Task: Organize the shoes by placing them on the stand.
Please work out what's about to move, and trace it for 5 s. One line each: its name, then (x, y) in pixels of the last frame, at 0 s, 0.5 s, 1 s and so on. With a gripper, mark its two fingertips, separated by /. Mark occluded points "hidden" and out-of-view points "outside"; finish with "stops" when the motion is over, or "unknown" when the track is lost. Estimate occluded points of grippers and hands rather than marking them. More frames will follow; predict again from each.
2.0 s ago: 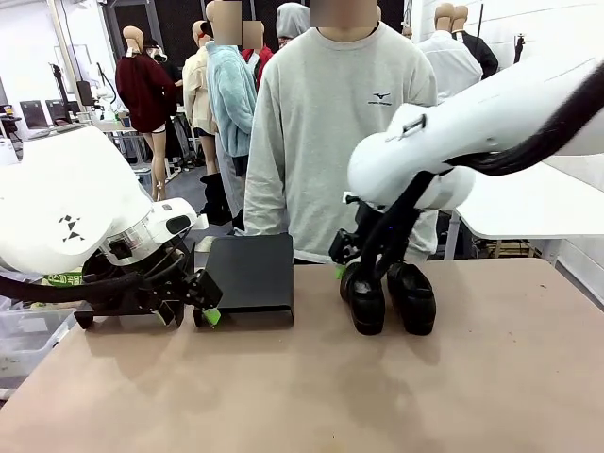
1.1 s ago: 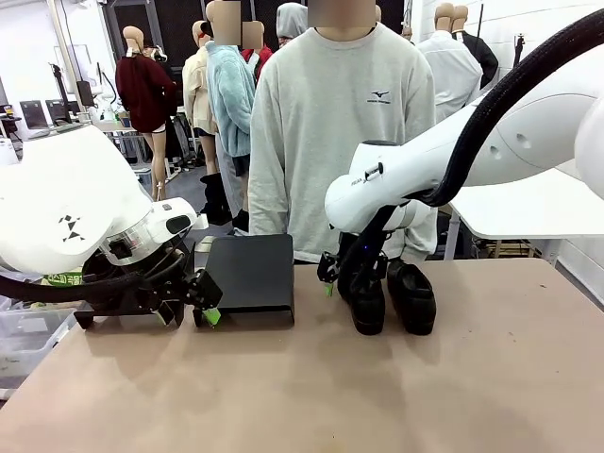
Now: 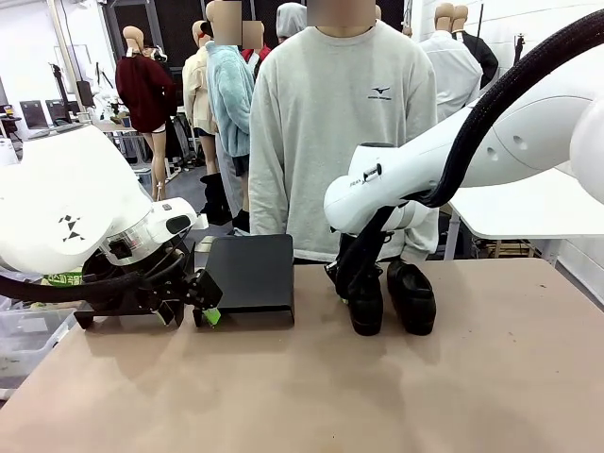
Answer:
black shoe with white stuffing: (362, 298) (360, 287) (360, 291) (362, 307) (358, 324) (345, 345) (332, 365) stops
robot's right gripper: (348, 302)/(345, 302) (346, 294)/(345, 294) (345, 301)/(343, 301) (348, 296)/(346, 296) (338, 327)/(336, 327) (323, 356)/(321, 356) (313, 370)/(310, 370) (324, 364)/(297, 366) (330, 344)/(282, 348) (331, 345)/(283, 347) (336, 339)/(287, 342)

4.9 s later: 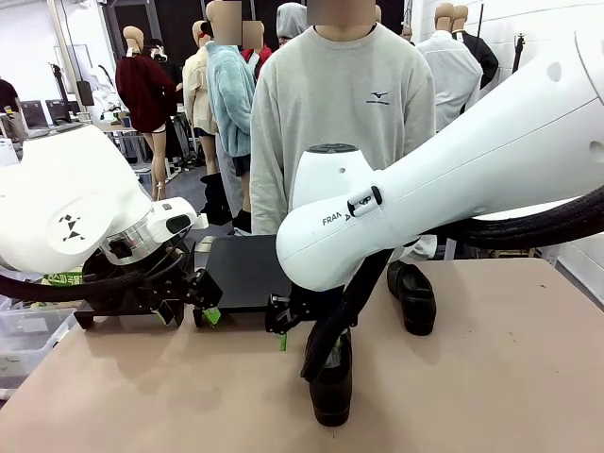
black shoe with white stuffing: (329, 368) (329, 368) (329, 368) (329, 368) (329, 368) (329, 368) (329, 368) (329, 368) (329, 369) (323, 359) (254, 290)
robot's left gripper: (214, 321)/(172, 319) (214, 321)/(172, 319) (219, 325)/(178, 323) (283, 336)/(235, 337) (301, 338)/(251, 345) (332, 364)/(282, 371) (334, 383)/(286, 388) (326, 384)/(299, 386) (312, 384)/(309, 384) (309, 385)/(307, 385) (246, 316)/(244, 316)
robot's right gripper: (332, 344)/(283, 346) (385, 300)/(333, 306) (497, 342)/(440, 345) (484, 330)/(428, 335) stops

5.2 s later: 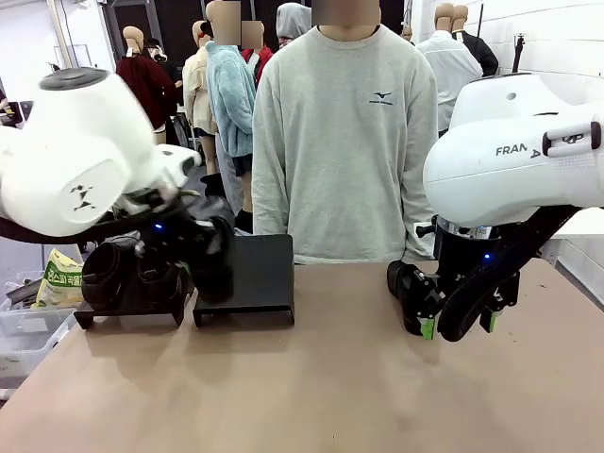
black shoe with white stuffing: (211, 249) (211, 239) (215, 249) (214, 256) (216, 261) (217, 263) stops
robot's left gripper: (200, 274)/(198, 274) (193, 260)/(192, 260) (197, 268)/(196, 268) (197, 273)/(195, 273) (199, 278)/(198, 278) (201, 276)/(199, 276) (203, 281)/(201, 282) (208, 279)/(197, 282) (220, 263)/(191, 270) (223, 255)/(183, 266) (222, 255)/(183, 265)

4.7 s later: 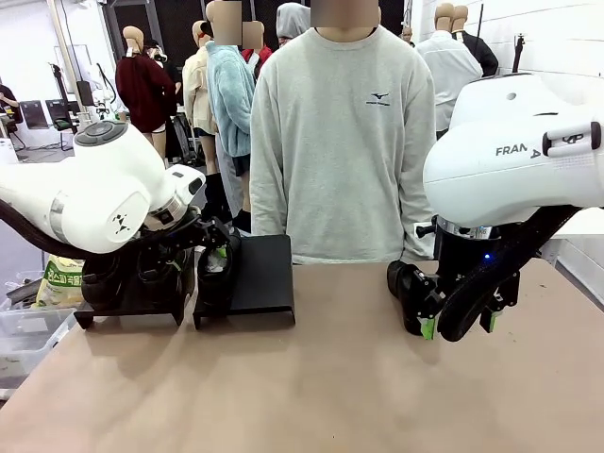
robot's left gripper: (222, 256)/(183, 266) (223, 255)/(183, 265) (231, 236)/(190, 245) (260, 279)/(212, 291) (273, 349)/(218, 357) stops
robot's right gripper: (485, 330)/(429, 335) (485, 330)/(429, 335) (485, 330)/(429, 335) (485, 330)/(429, 335) (485, 330)/(429, 335) (482, 310)/(427, 317) (439, 271)/(395, 275) (428, 283)/(389, 289) (417, 283)/(380, 290) (411, 291)/(374, 296) (404, 296)/(377, 298)

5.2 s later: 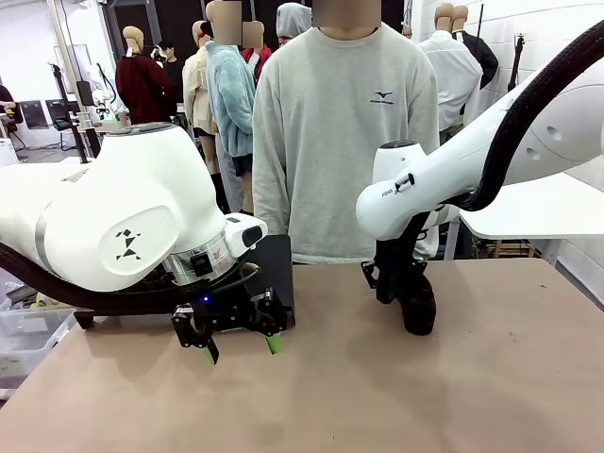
black leather shoe: (412, 297) (412, 298) (408, 313) (402, 333) (393, 359) (390, 367) (388, 373) stops
robot's right gripper: (401, 299)/(382, 300) (399, 301)/(397, 301) (396, 302)/(394, 302) (385, 344)/(383, 345) (374, 371)/(372, 371) (374, 373)/(369, 374) (386, 366)/(354, 369) (393, 342)/(344, 346) (392, 340)/(344, 344) (392, 340)/(344, 343) (390, 333)/(341, 337)

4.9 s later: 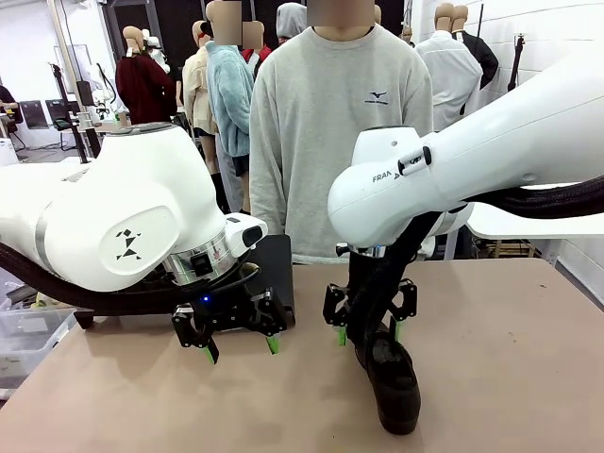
robot's left gripper: (273, 350)/(218, 358) (273, 350)/(218, 358) (273, 350)/(218, 358) (325, 377)/(264, 383) (376, 392)/(312, 405) (386, 375)/(327, 388) (397, 369)/(344, 379) (396, 363)/(346, 374) (384, 379)/(348, 386) (378, 384)/(365, 386) (373, 385)/(371, 385)
robot's right gripper: (392, 339)/(343, 342) (407, 278)/(357, 281) (502, 297)/(450, 297) (511, 302)/(458, 301) stops

